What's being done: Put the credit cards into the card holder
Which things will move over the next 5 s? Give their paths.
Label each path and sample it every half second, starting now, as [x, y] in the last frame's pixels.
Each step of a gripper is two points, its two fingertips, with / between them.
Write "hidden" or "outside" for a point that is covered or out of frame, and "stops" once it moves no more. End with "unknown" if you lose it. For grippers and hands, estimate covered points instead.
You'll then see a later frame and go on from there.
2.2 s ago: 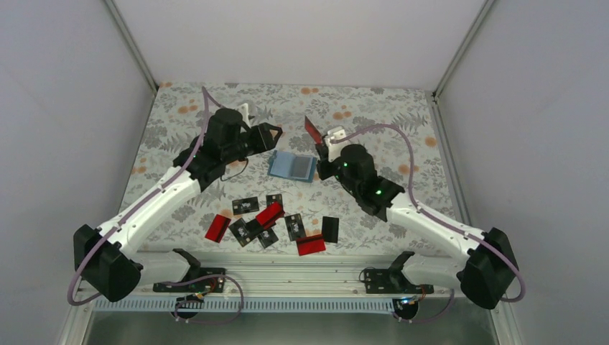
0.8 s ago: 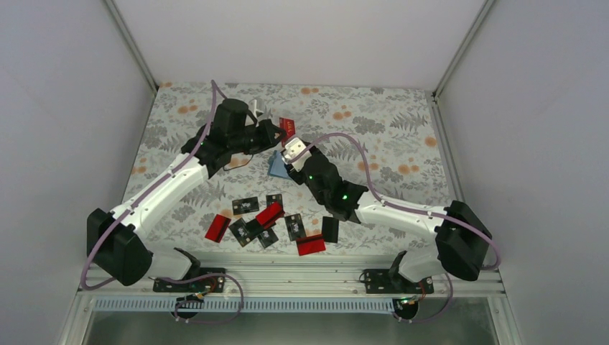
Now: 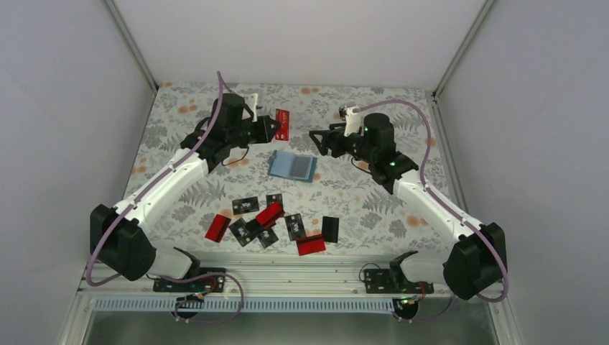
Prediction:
red VIP credit card: [282, 125] [291, 129] [299, 128] [301, 127] [301, 128] [301, 128] [301, 130] [309, 145] [311, 158] [307, 164] [304, 167]
robot's left gripper: [279, 125]/[279, 125] [286, 134]/[287, 134] [295, 128]/[295, 128] [297, 127]/[297, 127] [296, 128]/[296, 128] [296, 128]/[296, 129] [292, 132]/[294, 134] [274, 142]/[284, 145] [265, 152]/[278, 155] [271, 153]/[285, 157] [276, 159]/[278, 160]
robot's right gripper: [310, 133]/[330, 126] [313, 140]/[323, 137] [312, 139]/[315, 136] [312, 135]/[313, 132] [310, 134]/[310, 131] [306, 131]/[305, 131] [305, 131]/[305, 131] [317, 145]/[317, 145] [314, 163]/[314, 163] [309, 166]/[310, 166] [305, 168]/[306, 168]

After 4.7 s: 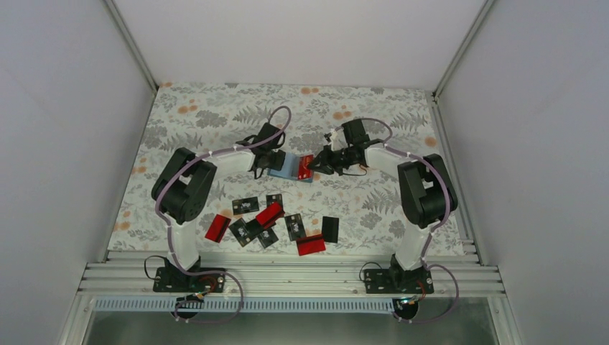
red VIP credit card: [305, 167] [303, 167] [302, 163] [305, 157] [304, 160] [303, 162] [301, 165] [298, 167] [295, 167] [292, 169] [289, 172]
robot's right gripper: [308, 167]/[308, 168] [305, 170]/[306, 170] [303, 164]/[304, 164] [307, 157]/[308, 157] [306, 160]/[307, 160] [304, 162]/[305, 163] [303, 166]/[303, 166] [300, 166]/[300, 167] [298, 168]/[298, 168] [293, 169]/[294, 169] [289, 174]/[290, 175]

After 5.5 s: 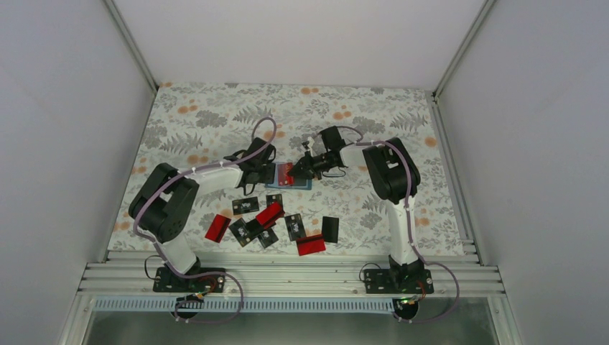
robot's left gripper: [258, 170]/[272, 172] [265, 176]/[270, 176] [266, 178]/[268, 178] [267, 179]/[268, 179] [267, 179]/[268, 179] [267, 179]/[267, 179] [266, 180]/[267, 180] [261, 178]/[263, 178] [267, 179]/[272, 179] stops

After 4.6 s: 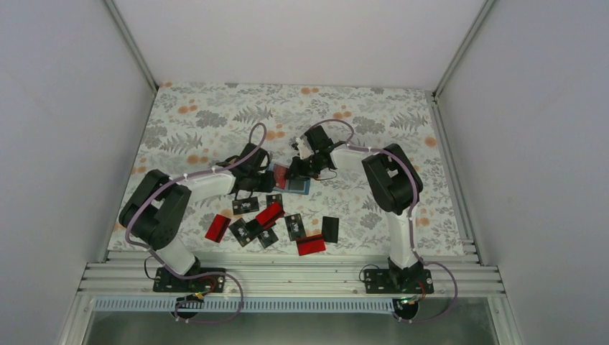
red VIP credit card: [280, 176] [280, 176] [281, 175] [284, 174] hidden [311, 186] stops
blue card holder: [287, 179] [288, 179] [288, 178] [291, 178] [301, 179] [308, 182] stops
robot's left gripper: [267, 183]/[275, 183] [269, 182]/[276, 183] [273, 182]/[276, 182] [278, 176]/[281, 176] [300, 177]/[303, 178] [310, 180]/[320, 181] [285, 171]/[298, 174] [293, 207]/[303, 212] [312, 226]/[320, 232] [316, 235]/[323, 241] [318, 239]/[325, 245]
robot's right gripper: [285, 178]/[286, 178] [285, 178]/[286, 178] [285, 178]/[286, 178] [291, 170]/[294, 170] [312, 169]/[316, 169] [318, 169]/[323, 169] [313, 198]/[319, 198] [321, 236]/[330, 239] [322, 254]/[333, 261] stops

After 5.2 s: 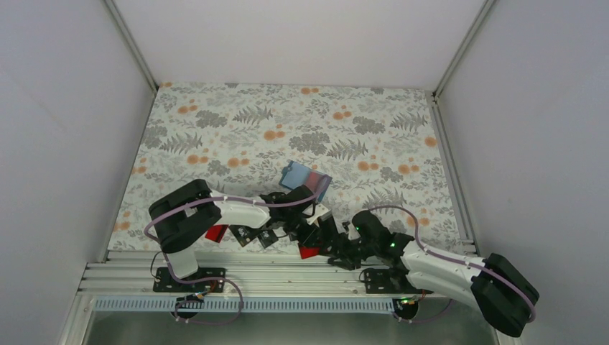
robot's left gripper: [319, 240]/[326, 246] [322, 232]/[329, 238] [316, 222]/[324, 227] [315, 237]/[319, 240] [312, 234]/[316, 237] [316, 239]/[319, 242] [317, 239]/[320, 242] stops

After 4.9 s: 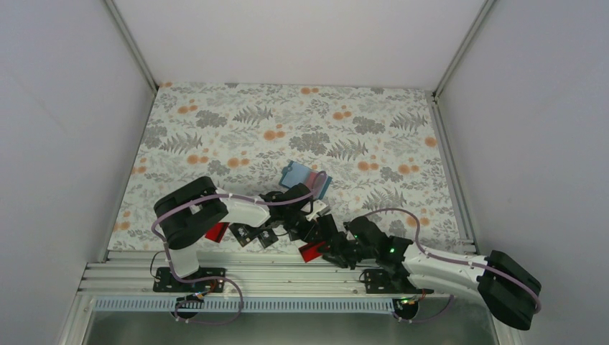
red card with black stripe: [313, 250] [311, 242] [308, 239] [304, 242] [301, 243] [298, 245] [299, 245] [301, 245] [303, 236] [306, 208] [309, 181]
robot's left gripper: [321, 238]/[324, 240] [322, 238]/[325, 240] [323, 237]/[326, 240] [323, 238]/[326, 240] [324, 241]/[326, 243] [309, 232]/[312, 234] [292, 230]/[295, 232] [290, 236]/[293, 238] [292, 238]/[295, 240] [288, 232]/[293, 235] [281, 171]/[290, 172]
robot's right gripper: [317, 249]/[323, 255] [316, 247]/[321, 252] [314, 242]/[318, 247] [315, 242]/[319, 248] [320, 246]/[323, 251] [313, 240]/[319, 246] [306, 250]/[316, 257] [302, 254]/[311, 260] [299, 252]/[306, 256] [301, 242]/[302, 243] [305, 194]/[305, 194]

